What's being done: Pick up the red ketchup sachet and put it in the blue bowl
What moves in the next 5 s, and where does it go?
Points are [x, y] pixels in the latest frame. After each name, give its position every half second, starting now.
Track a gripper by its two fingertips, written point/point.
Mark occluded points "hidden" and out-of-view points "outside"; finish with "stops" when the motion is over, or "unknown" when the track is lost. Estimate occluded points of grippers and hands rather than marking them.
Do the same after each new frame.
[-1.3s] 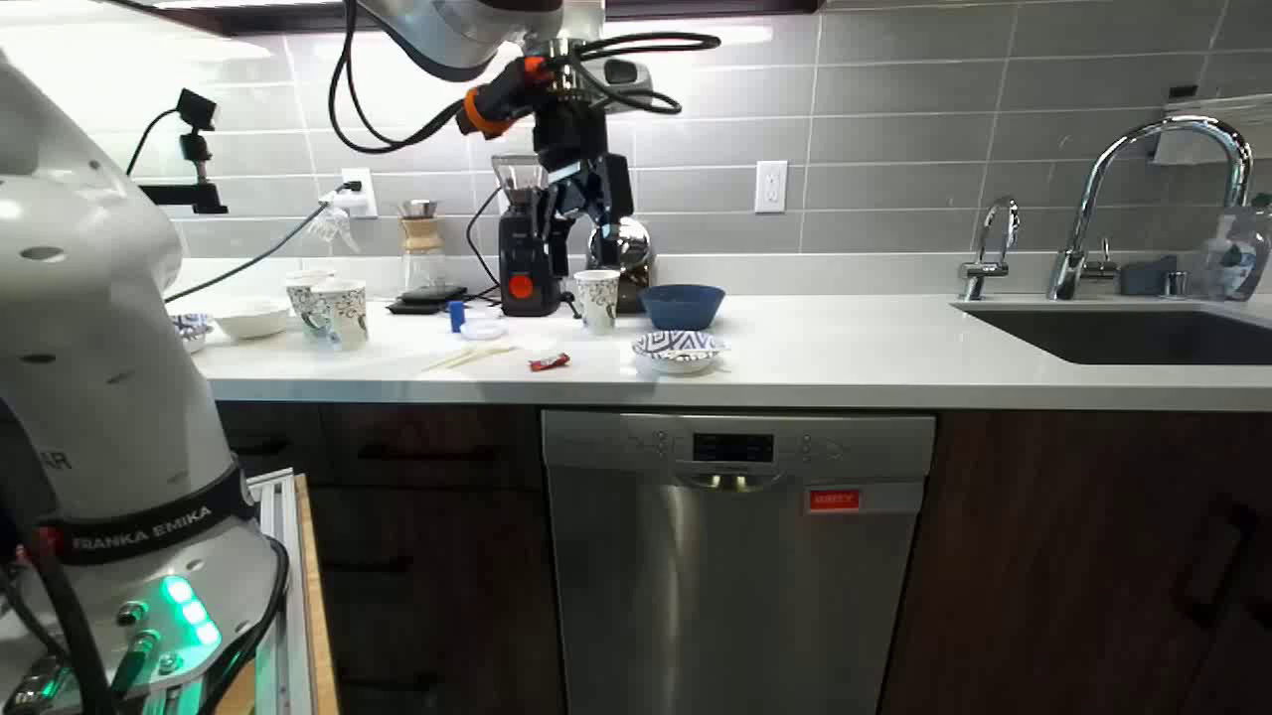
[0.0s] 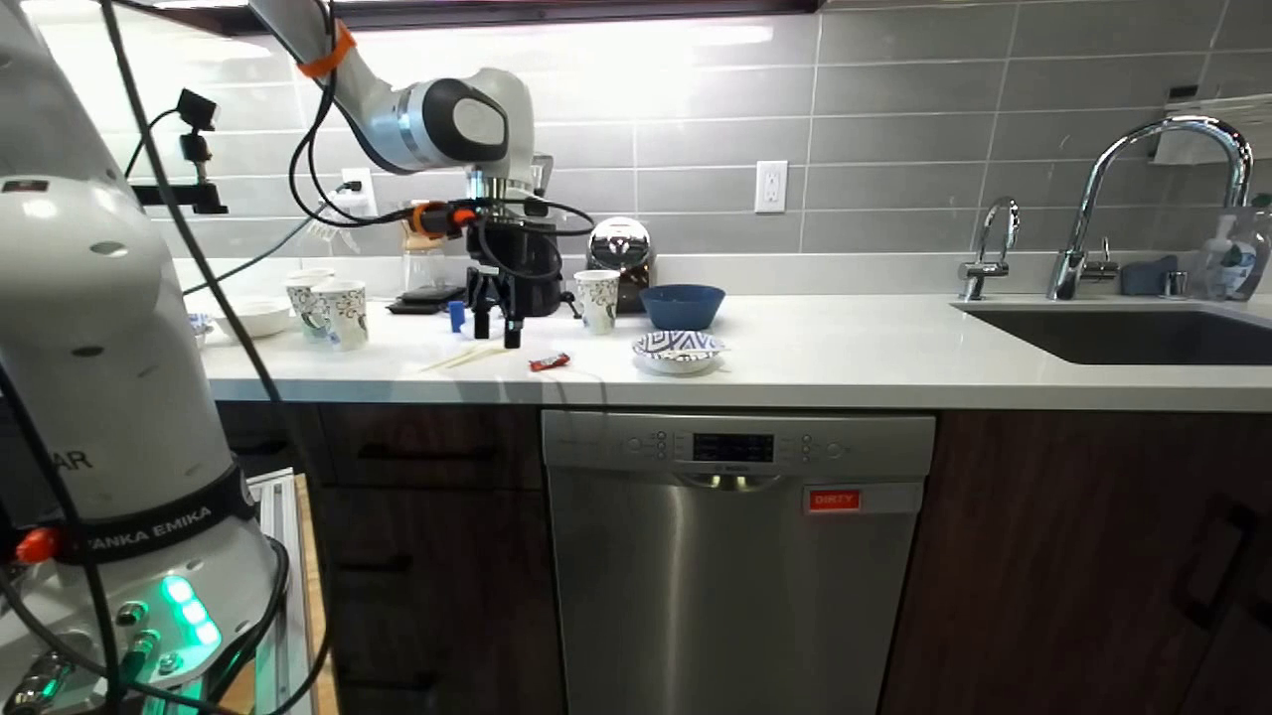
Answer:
red ketchup sachet: [549, 362] [551, 362] [553, 363] [556, 360] [575, 329] [591, 289] [608, 274] [629, 271] hidden hidden hidden
robot gripper: [481, 338]/[513, 348] [508, 348]/[531, 355] [535, 358]/[550, 362] [556, 362]/[563, 364] [574, 328]/[581, 330] [591, 287]/[598, 288] [610, 273]/[617, 273] [631, 271]/[639, 271] [645, 261]/[659, 262] [656, 246]/[680, 250] [667, 232]/[700, 238]

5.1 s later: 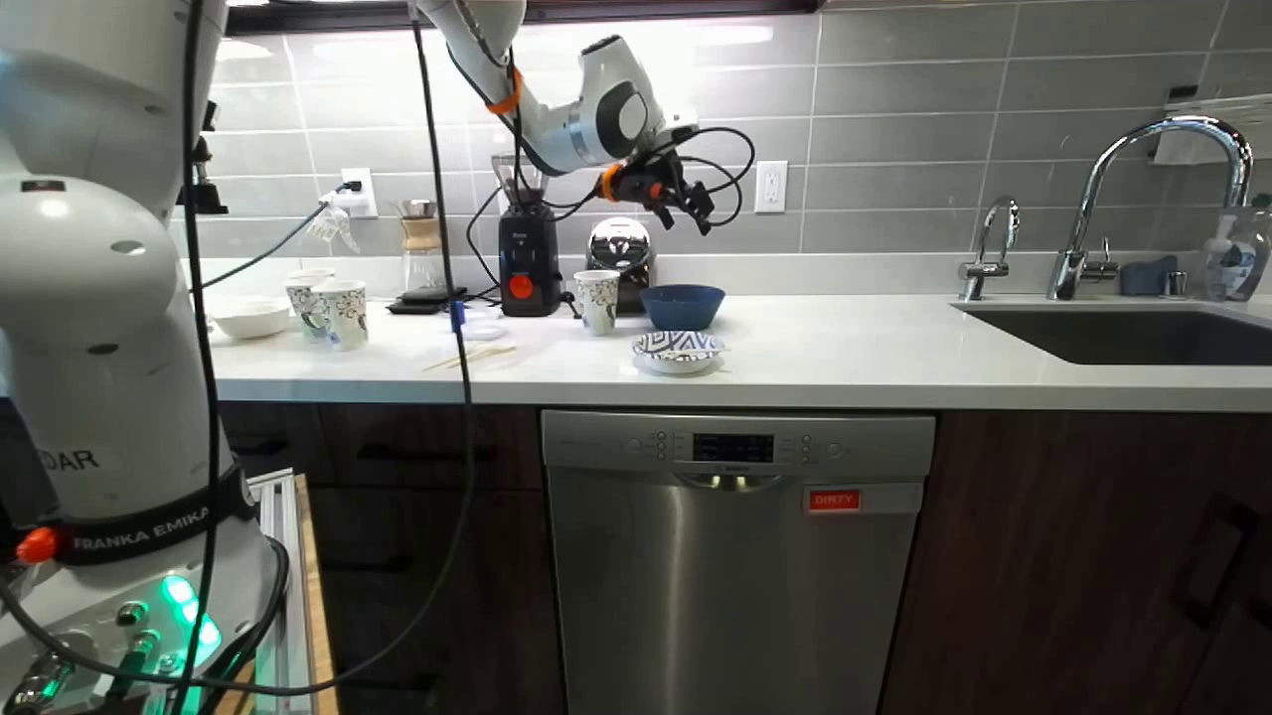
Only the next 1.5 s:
robot gripper: [670, 228]/[706, 234] [625, 212]/[672, 210] [592, 189]/[644, 187] [581, 183]/[623, 185]

